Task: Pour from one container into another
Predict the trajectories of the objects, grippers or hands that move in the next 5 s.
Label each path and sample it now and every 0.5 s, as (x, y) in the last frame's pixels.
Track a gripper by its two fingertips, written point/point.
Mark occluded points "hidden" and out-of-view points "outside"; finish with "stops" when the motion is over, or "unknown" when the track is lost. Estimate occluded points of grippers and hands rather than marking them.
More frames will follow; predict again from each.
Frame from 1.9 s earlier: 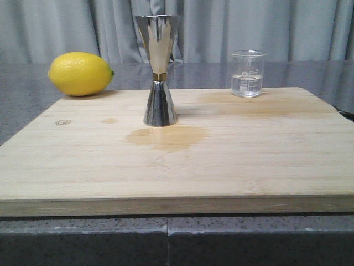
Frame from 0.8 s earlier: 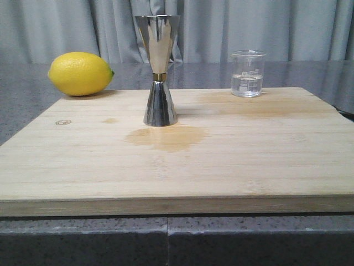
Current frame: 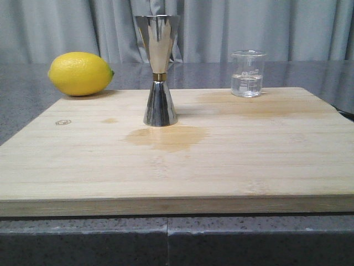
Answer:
robot's left gripper: outside outside outside outside outside outside outside (15, 40)/(45, 37) (105, 98)/(126, 101) (139, 88)/(158, 92) (156, 62)/(173, 67)

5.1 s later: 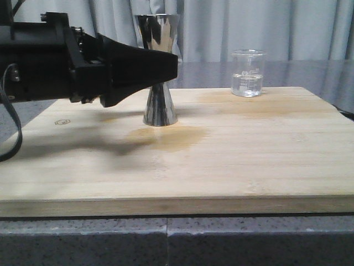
steel double-cone jigger: (159, 70) (159, 70) (159, 70) (159, 70) (160, 70) (161, 71) (163, 68) (165, 50) (162, 25) (161, 20) (160, 15)
robot's left gripper: (157, 58)/(175, 62) (164, 65)/(182, 70) (168, 69)/(186, 73) (171, 76)/(184, 79) (174, 77)/(181, 78) (175, 75)/(180, 77) (181, 81)/(185, 83) (181, 55)/(185, 56) (177, 13)/(181, 12) (173, 6)/(177, 4) (174, 7)/(178, 4)
robot's right gripper: outside outside outside outside outside outside outside outside (325, 38)/outside (287, 61)/(321, 57) (268, 68)/(299, 64)

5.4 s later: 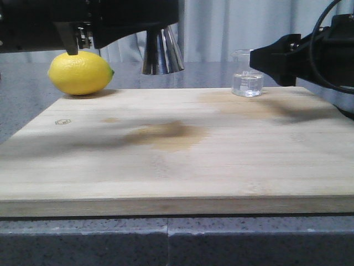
steel double-cone jigger: (159, 11) (159, 11) (159, 12) (160, 12) (160, 12) (160, 12) (160, 12) (160, 13) (160, 15) (161, 18) (162, 21)
small clear glass beaker: (248, 74) (248, 74) (248, 74) (248, 74) (248, 74) (247, 74) (247, 73) (248, 68) (255, 34) hidden hidden
robot's left gripper: (174, 8)/(178, 6) (174, 8)/(178, 6) (174, 9)/(178, 7) (174, 9)/(178, 7) (174, 9)/(178, 7) (174, 9)/(178, 7) (174, 9)/(178, 7) (174, 9)/(178, 7) (175, 12)/(179, 10) (178, 22)/(181, 20) (179, 26)/(182, 25)
robot's right gripper: (258, 60)/(288, 56) (256, 62)/(285, 57) (246, 69)/(274, 65) (234, 76)/(260, 72) (233, 72)/(255, 69) (231, 75)/(251, 71) (232, 75)/(250, 71) (232, 75)/(250, 72) (243, 32)/(263, 27) outside outside

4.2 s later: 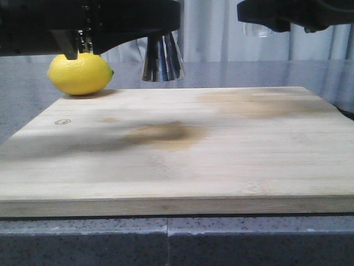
steel double-cone jigger: (160, 16) (161, 19) (162, 23) (163, 26) (163, 27) (163, 28) (163, 28) (162, 29) (162, 29) (163, 31) (163, 34)
robot's left gripper: (176, 14)/(180, 13) (179, 25)/(182, 24) (179, 27)/(182, 25) (179, 27)/(182, 25) (179, 29)/(182, 28) (179, 29)/(182, 28) (180, 29)/(183, 28) (179, 30)/(182, 29) (179, 31)/(182, 29) (179, 32)/(182, 30) (180, 38)/(183, 37)
robot's right gripper: (247, 9)/(267, 4) outside outside outside outside outside outside outside outside outside outside

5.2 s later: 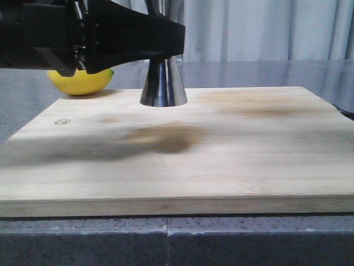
steel double-cone jigger: (163, 35) (163, 34) (163, 36) (163, 40) (164, 44) (164, 47) (164, 49) (165, 51) (168, 49) (171, 43) (173, 37)
robot's left gripper: (181, 38)/(183, 37) (181, 38)/(183, 36) (181, 40)/(183, 38) (181, 46)/(184, 45) (182, 51)/(184, 50) (182, 51)/(184, 50) (182, 55)/(184, 55) (182, 57)/(184, 57) (186, 58)/(188, 58) (192, 42)/(194, 41) (192, 42)/(194, 41)

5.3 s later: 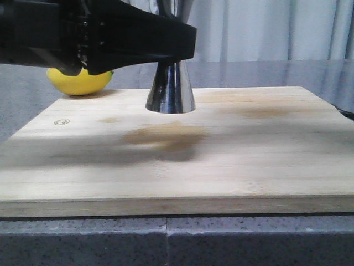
steel double-cone jigger: (173, 37) (171, 35) (164, 30) stops
robot's left gripper: (192, 42)/(194, 41) (192, 41)/(194, 41) (182, 33)/(184, 32) stops

